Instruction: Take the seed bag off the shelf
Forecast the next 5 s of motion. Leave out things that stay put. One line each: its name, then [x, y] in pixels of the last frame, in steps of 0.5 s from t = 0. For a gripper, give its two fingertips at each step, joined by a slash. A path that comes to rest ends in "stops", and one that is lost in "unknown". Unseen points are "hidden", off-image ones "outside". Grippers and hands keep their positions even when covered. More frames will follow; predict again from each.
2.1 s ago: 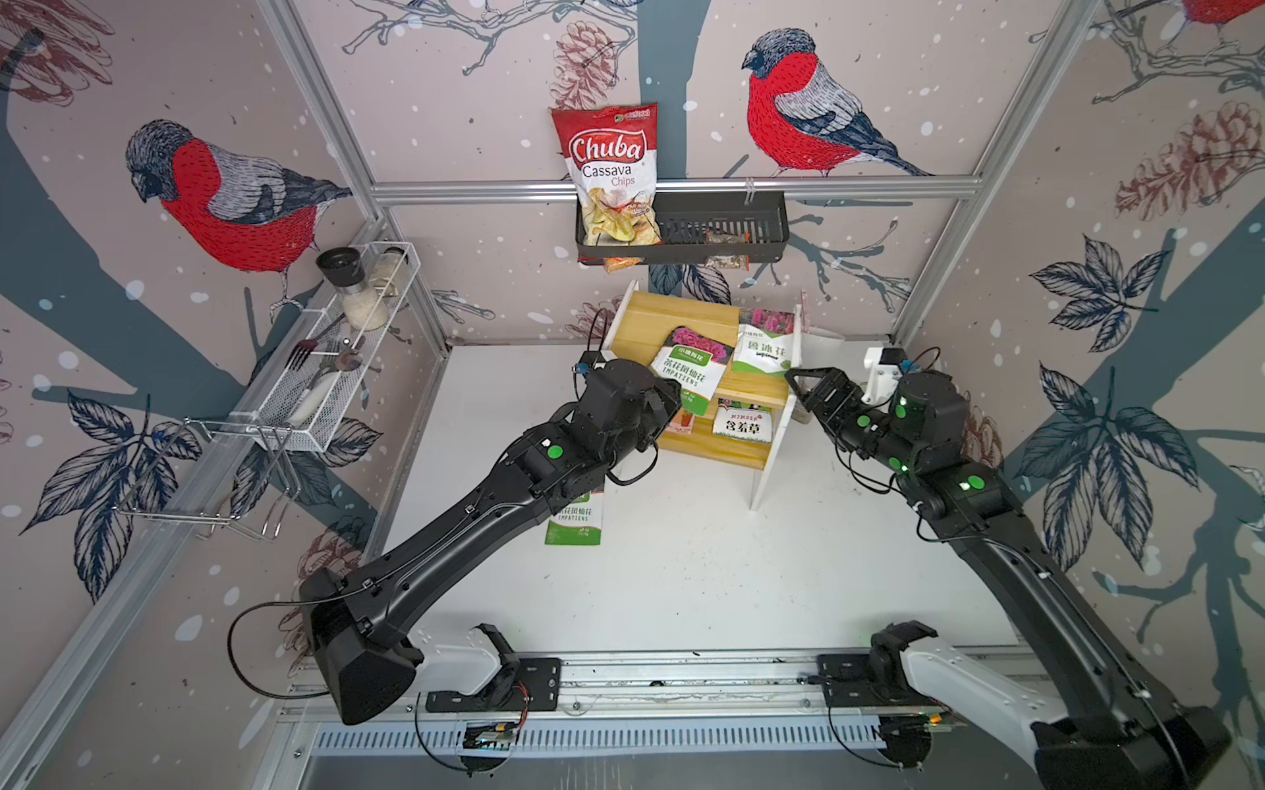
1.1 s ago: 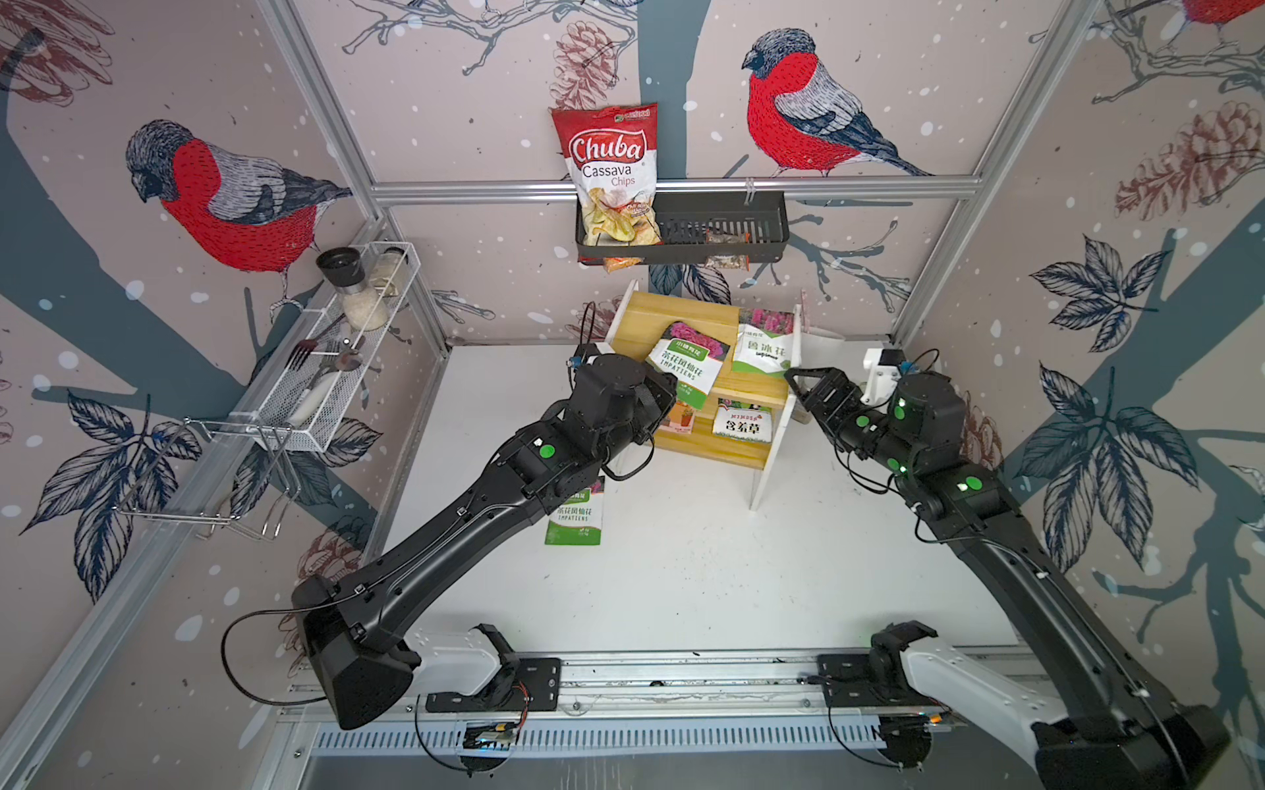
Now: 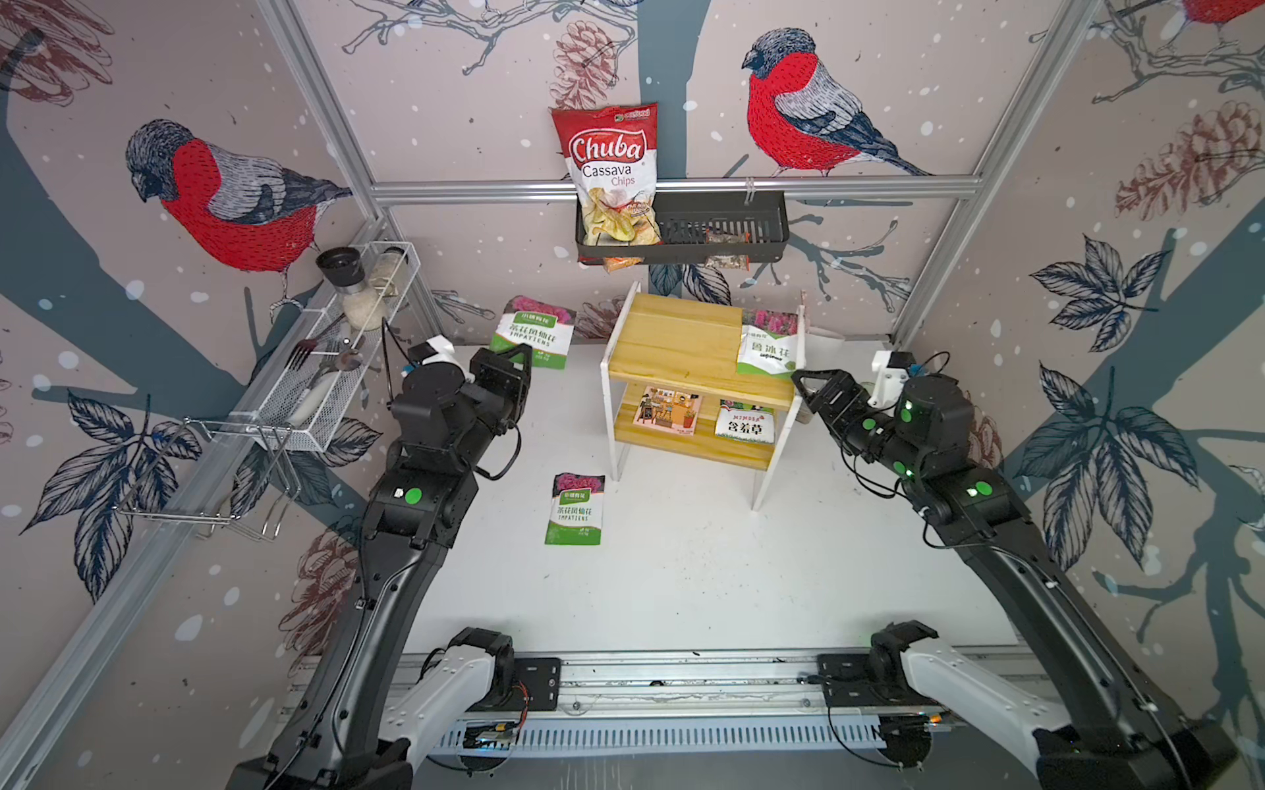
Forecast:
green and white seed bag with pink flowers: [532, 332] [537, 449] [531, 502] [522, 519] stops
green and white seed bag with pink flowers: [769, 344] [775, 346] [775, 346] [775, 346] [775, 346] [775, 346] [777, 345] [787, 344] [798, 344] stops
orange seed bag: [668, 399] [674, 403] [674, 403] [674, 403] [674, 403] [674, 403] [676, 403] [686, 406] stops
white seed bag with black lettering: [747, 409] [753, 413] [753, 413] [753, 413] [753, 413] [753, 413] [755, 412] [765, 410] stops
wooden shelf with white frame: [704, 387] [710, 391] [710, 391] [710, 391] [710, 391] [710, 391] [712, 391] [727, 391] [739, 393] stops
robot's left gripper: [529, 348]/[529, 347] [533, 468]/[534, 467] [528, 512]/[528, 510] [511, 540]/[517, 515] [493, 500]/[512, 456] [540, 429]/[569, 395] [570, 428]/[599, 397] [597, 441]/[627, 415] [613, 448]/[644, 422] [588, 461]/[619, 435] [578, 468]/[609, 441]
robot's right gripper: [796, 375]/[820, 406] [805, 379]/[829, 411] [803, 378]/[830, 410] [804, 379]/[830, 411] [811, 379]/[840, 411] [816, 365]/[845, 400] [816, 356]/[845, 392] [830, 332]/[859, 370] [832, 316]/[865, 352] [771, 280]/[808, 308] [751, 286]/[793, 314]

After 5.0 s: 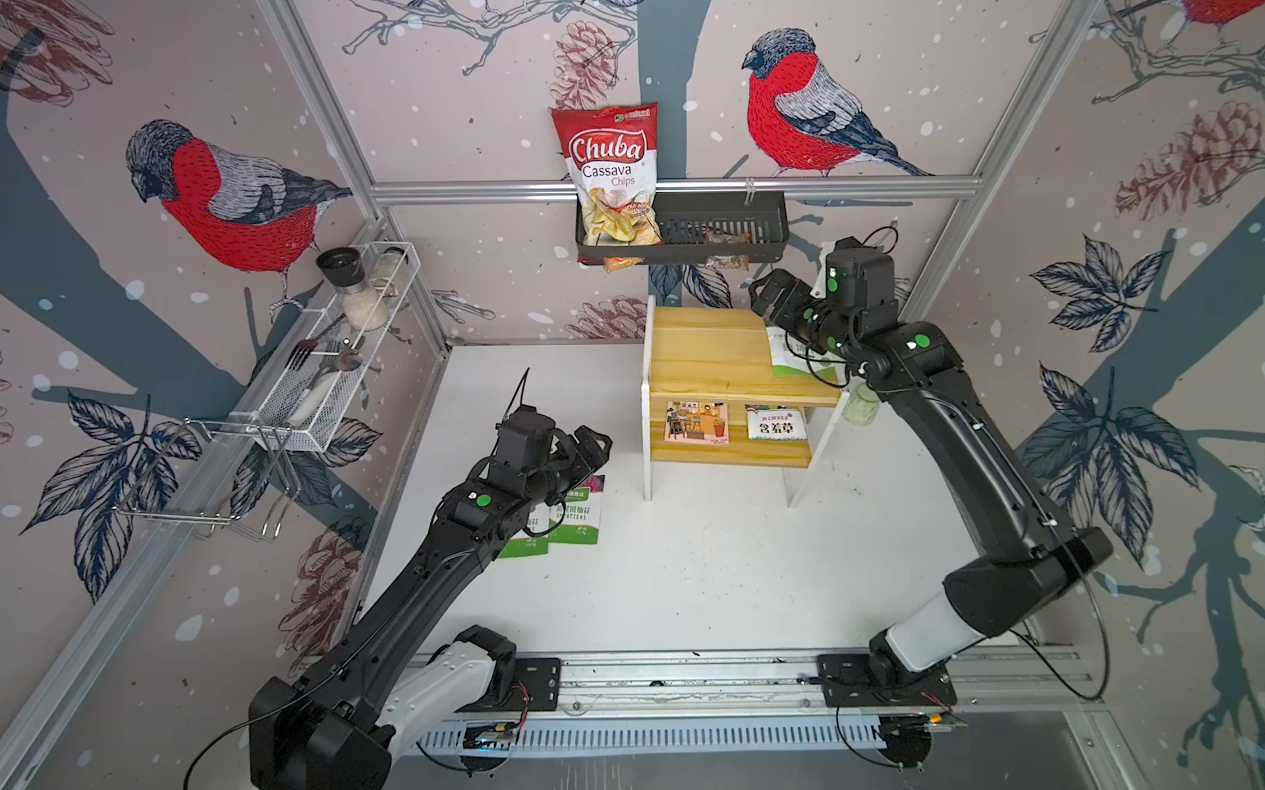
green and white seed bag with pink flowers: [798, 344] [793, 346] [778, 353] [764, 365] [765, 375] stops
robot's right gripper: [751, 286]/[793, 314] [745, 304]/[788, 331] [722, 311]/[764, 339] [715, 324]/[755, 355] [715, 326]/[755, 357] [719, 323]/[761, 355] [744, 313]/[782, 348] [785, 390]/[816, 430] [764, 380]/[791, 422] [773, 370]/[795, 408] [760, 380]/[779, 412]

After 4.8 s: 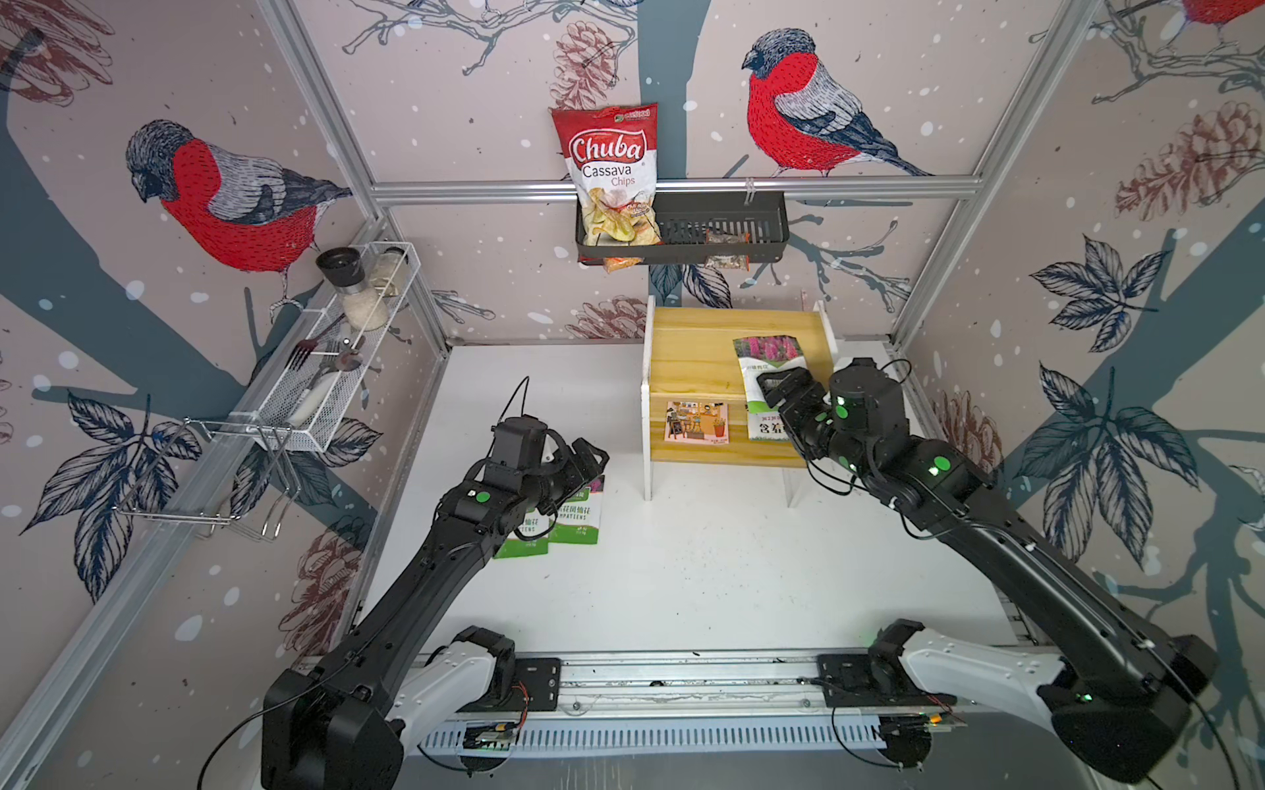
green and white seed bag with pink flowers: [773, 373] [771, 373] [769, 375] [768, 372] [767, 373] [767, 374] [767, 369] [747, 358] [721, 427] [714, 518] [700, 550]
robot's left gripper: [576, 482]/[607, 456] [577, 483]/[607, 457] [577, 483]/[607, 457] [577, 481]/[608, 455] [578, 481]/[608, 455] [579, 484]/[609, 458] [579, 485]/[609, 459] [574, 470]/[605, 445] [566, 457]/[597, 431] [559, 459]/[591, 432] [556, 467]/[587, 439]
robot's right gripper: [760, 376]/[782, 412] [760, 383]/[776, 410] [762, 380]/[776, 407] [763, 390]/[771, 407] [763, 391]/[771, 407] [763, 387]/[768, 401] [762, 392]/[763, 395] [755, 372]/[755, 374] [716, 449]/[716, 450] [722, 558]/[723, 559] [724, 569]/[725, 570]

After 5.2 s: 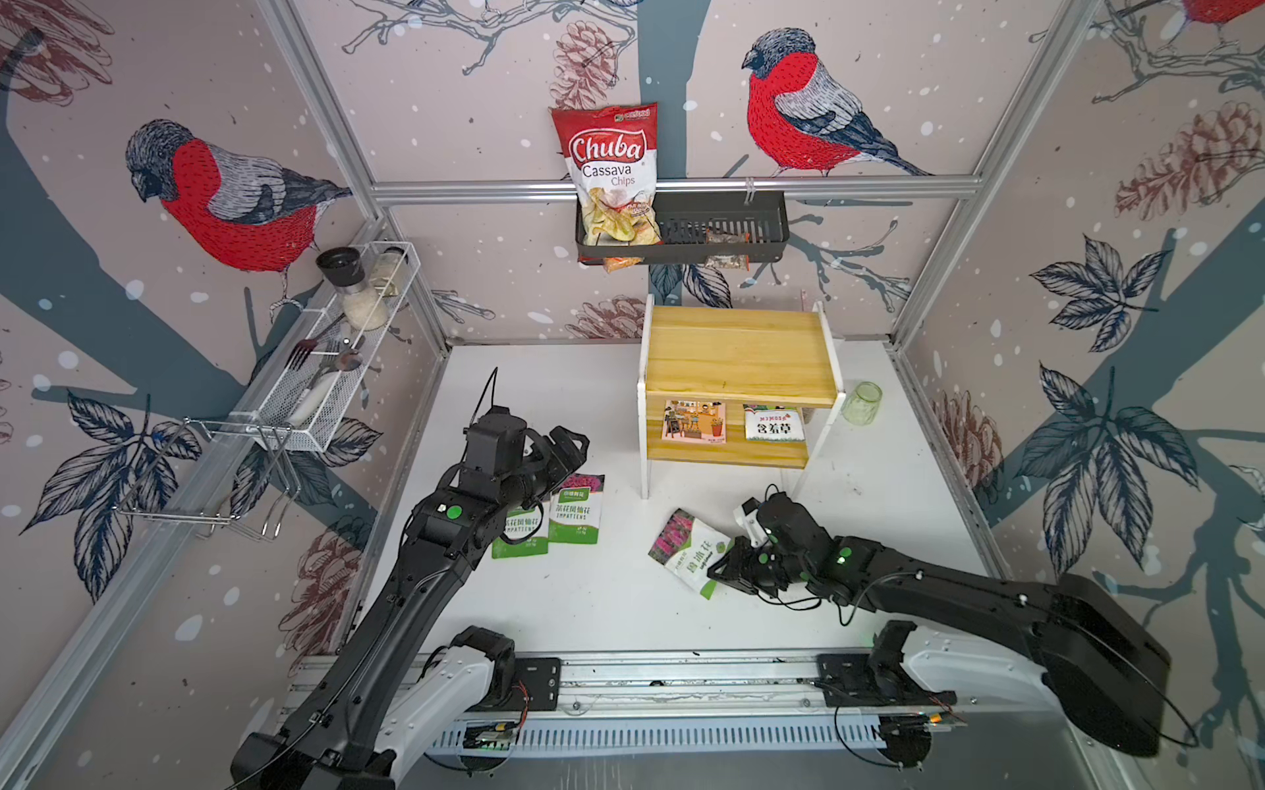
green and white seed bag with pink flowers: [692, 553] [661, 539] [642, 528] stops
robot's right gripper: [708, 573]/[710, 574] [669, 563]/[670, 564] [636, 540]/[638, 543] [605, 525]/[624, 554] [653, 499]/[677, 541] [706, 457]/[724, 502] [689, 429]/[707, 471] [685, 421]/[703, 463] [687, 416]/[705, 457] [685, 420]/[703, 459] [687, 432]/[702, 465]

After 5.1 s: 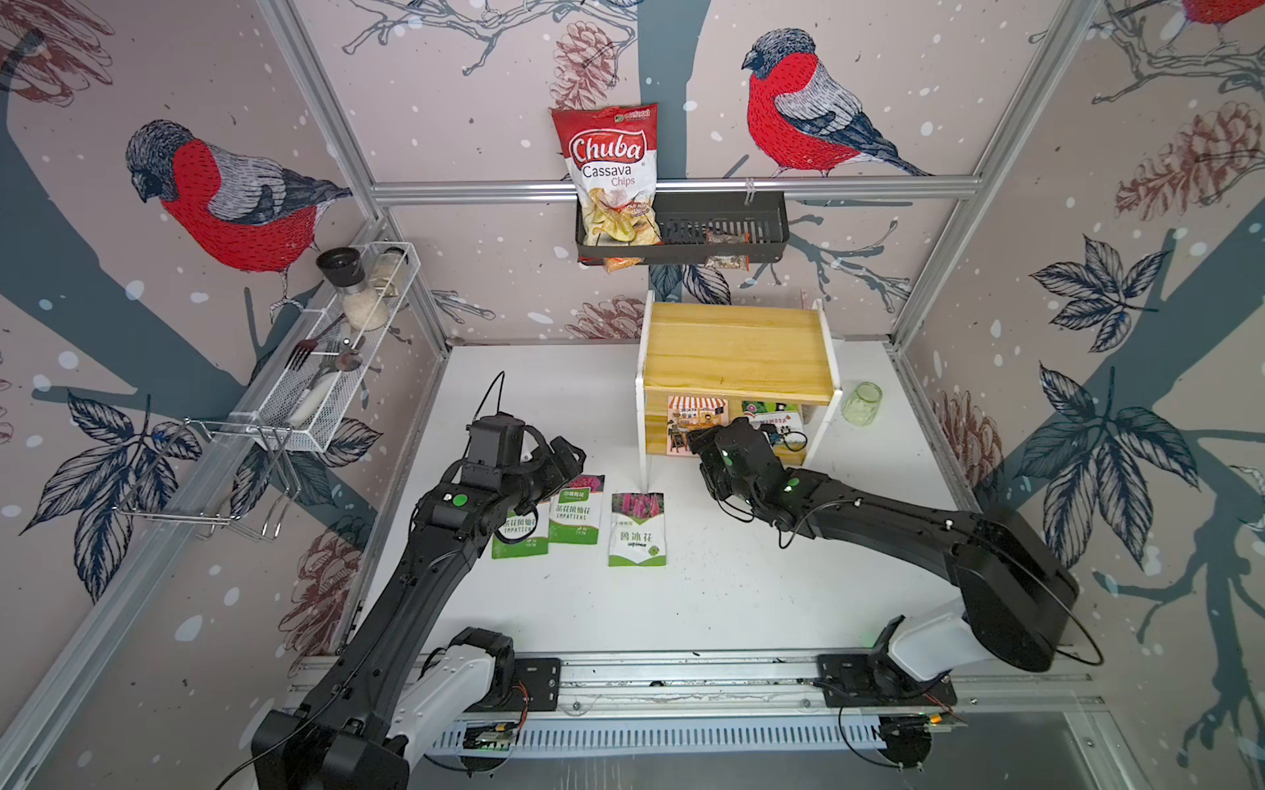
orange seed bag: [698, 419] [700, 424] [702, 429] [702, 432] [702, 434] [702, 434] [694, 426] [685, 421] [703, 472] [716, 538] [723, 529]
robot's right gripper: [689, 434]/[702, 464] [692, 439]/[698, 455] [692, 446]/[698, 460] [694, 449]/[701, 465] [695, 452]/[699, 461] [697, 457]/[698, 462] [691, 452]/[692, 454] [679, 429]/[680, 431] [699, 504]/[699, 506] [716, 564]/[717, 566] [712, 511]/[727, 554]

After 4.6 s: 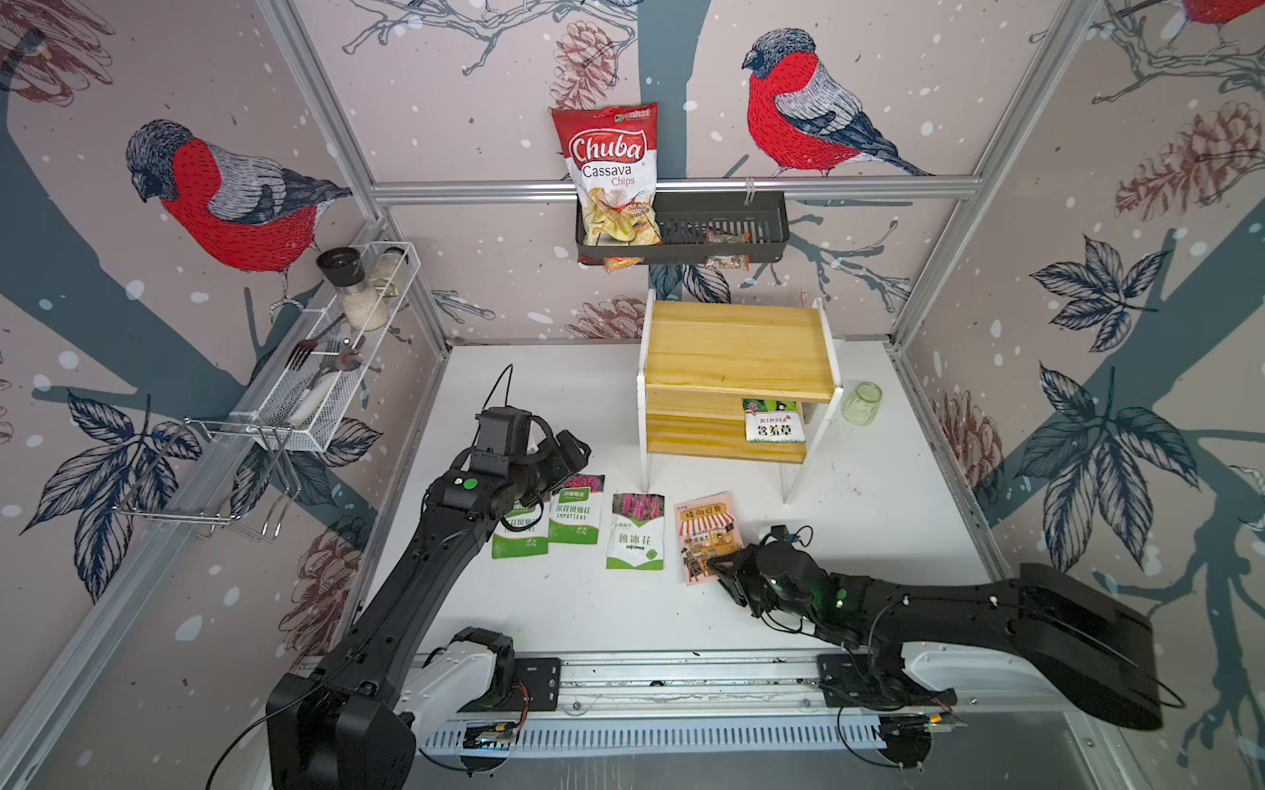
white seed bag with black lettering: [771, 409] [771, 409] [771, 409] [771, 409] [771, 409] [771, 409] [771, 409] [766, 408] [756, 404] [747, 410] [745, 422]
robot's right gripper: [708, 561]/[712, 570] [737, 496]/[746, 541] [733, 499]/[749, 545] [701, 534]/[728, 580] [737, 460]/[756, 506] [820, 459]/[834, 500] [847, 434]/[865, 471] [803, 401]/[827, 428] [771, 401]/[797, 422] [762, 405]/[791, 421] [762, 420]/[793, 433]

